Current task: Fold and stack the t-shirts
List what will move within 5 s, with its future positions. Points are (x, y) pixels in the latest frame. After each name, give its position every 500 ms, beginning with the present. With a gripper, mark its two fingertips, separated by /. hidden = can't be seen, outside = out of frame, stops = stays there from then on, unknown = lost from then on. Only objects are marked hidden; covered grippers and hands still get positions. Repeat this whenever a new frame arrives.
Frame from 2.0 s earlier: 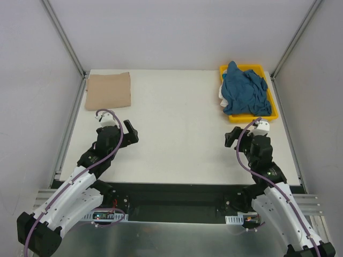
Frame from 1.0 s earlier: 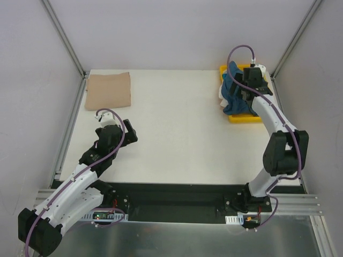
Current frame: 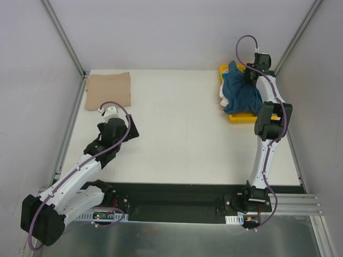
dark blue t-shirt: (244, 90) (249, 84) (256, 78) (258, 64) (258, 54) (253, 67) (246, 85) (246, 83) (247, 79) (249, 74) (248, 83)
bright teal t-shirt: (243, 92) (243, 91) (244, 90) (247, 93) (250, 101) (250, 105) (249, 107) (249, 107) (248, 105) (246, 98) (245, 94)
robot's right gripper: (247, 82)/(256, 83) (256, 77)/(256, 77) (275, 52)/(275, 52) (281, 29)/(282, 29) (291, 15)/(291, 15) (264, 55)/(267, 55) (252, 68)/(270, 71) (239, 69)/(256, 69) (244, 75)/(246, 75) (265, 39)/(267, 39) (248, 78)/(259, 79)

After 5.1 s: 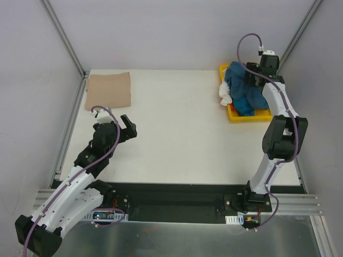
dark blue t-shirt: (247, 86) (250, 85) (252, 84) (258, 77) (274, 57) (206, 78) (204, 135) (207, 143) (207, 143) (207, 144) (201, 145)
robot's left gripper: (116, 129)/(134, 124) (116, 130)/(135, 125) (117, 130)/(135, 125) (117, 130)/(135, 125) (118, 129)/(136, 125) (117, 130)/(134, 125) (114, 134)/(131, 127) (125, 134)/(143, 127) (155, 117)/(167, 112) (167, 124)/(169, 123) (162, 126)/(162, 126)
robot's right gripper: (247, 80)/(263, 82) (260, 70)/(274, 75) (261, 80)/(261, 80) (278, 54)/(278, 54) (299, 4)/(299, 4) (213, 29)/(213, 29) (222, 105)/(223, 105) (227, 122)/(246, 126) (226, 146)/(243, 153) (221, 159)/(239, 164) (209, 171)/(227, 171)

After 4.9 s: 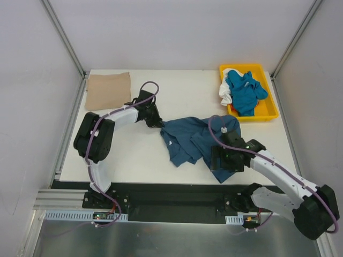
dark blue t-shirt: (203, 145) (197, 146) (196, 146) (184, 141) (172, 134) (165, 137) (170, 150) (174, 150) stops
robot's left gripper: (164, 126)/(164, 125) (153, 135)/(153, 135) (151, 135)/(151, 134) (141, 127)/(142, 127) (118, 104)/(118, 104) (79, 112)/(79, 112) (116, 113)/(116, 113) (115, 124)/(131, 115) (128, 152)/(135, 147) (130, 155)/(135, 151) (131, 154)/(135, 152)
robot's right gripper: (212, 170)/(229, 171) (193, 153)/(208, 151) (205, 154)/(210, 153) (217, 139)/(217, 139) (240, 114)/(240, 114) (262, 116)/(262, 116) (231, 121)/(232, 121) (222, 122)/(241, 123) (224, 133)/(243, 135) stops

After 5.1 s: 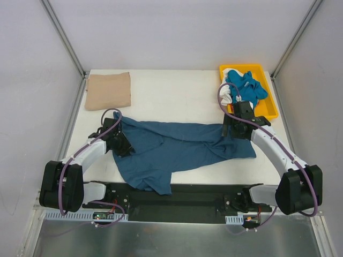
robot's left gripper: (131, 153)/(135, 151) (133, 148)/(133, 148) (128, 135)/(128, 135) (126, 134)/(126, 134) (126, 134)/(126, 134) (126, 134)/(126, 134) (125, 133)/(125, 133) (124, 133)/(125, 133) (124, 133)/(124, 133) (123, 133)/(123, 133) (121, 130)/(121, 130)
robot's right gripper: (226, 134)/(245, 137) (227, 135)/(246, 137) (221, 153)/(237, 157) (220, 155)/(226, 157) (220, 155)/(228, 158) (227, 155)/(227, 155) (235, 136)/(235, 136) (222, 156)/(236, 158) (221, 146)/(237, 146) (217, 141)/(225, 142) (221, 137)/(221, 137)

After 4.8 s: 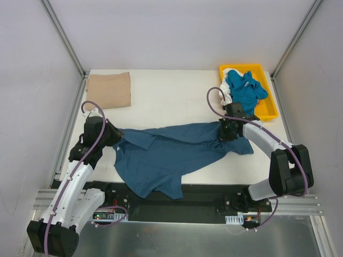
dark blue t-shirt: (174, 154) (174, 139) (164, 126) (158, 118) (160, 113) (161, 107) (161, 110) (161, 112) stops
robot's left gripper: (122, 133)/(123, 133) (101, 100)/(101, 100) (31, 71)/(32, 71) (70, 3)/(71, 3) outside (103, 119)/(103, 119) (90, 154)/(98, 136) (99, 151)/(112, 135) (100, 168)/(106, 156) (106, 154)/(106, 154) (103, 164)/(107, 155)
robot's right gripper: (220, 140)/(220, 140) (240, 102)/(240, 102) (280, 90)/(280, 90) (245, 49)/(245, 49) (240, 22)/(240, 22) (215, 111)/(217, 111) (208, 146)/(223, 151) (208, 142)/(225, 145) (211, 146)/(228, 150) (212, 145)/(228, 149) (214, 146)/(231, 151)

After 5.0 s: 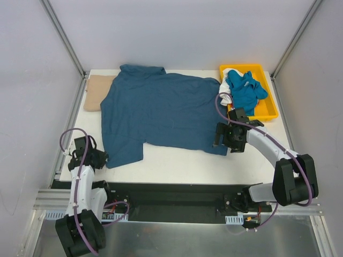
dark blue t-shirt: (161, 114) (161, 114) (161, 114) (161, 114) (161, 114) (162, 127) (166, 135) (166, 132) (167, 126) (168, 123) (169, 121)
folded tan t-shirt: (108, 93) (108, 93) (108, 93) (108, 93) (108, 93) (107, 97) (107, 100) stops
robot's left gripper: (104, 161)/(107, 156) (106, 172)/(110, 162) (111, 166)/(111, 165) (110, 156)/(110, 156) (109, 153)/(109, 153) (94, 165)/(94, 165) (99, 170)/(100, 170) (108, 153)/(108, 153) (112, 130)/(112, 130) (114, 110)/(114, 110) (122, 101)/(124, 100)
robot's right gripper: (214, 146)/(231, 151) (215, 147)/(232, 152) (215, 147)/(232, 153) (214, 149)/(228, 154) (222, 153)/(222, 153) (227, 170)/(227, 170) (231, 181)/(232, 181) (230, 160)/(230, 160) (231, 144)/(231, 145) (228, 137)/(228, 138) (229, 132)/(231, 133)

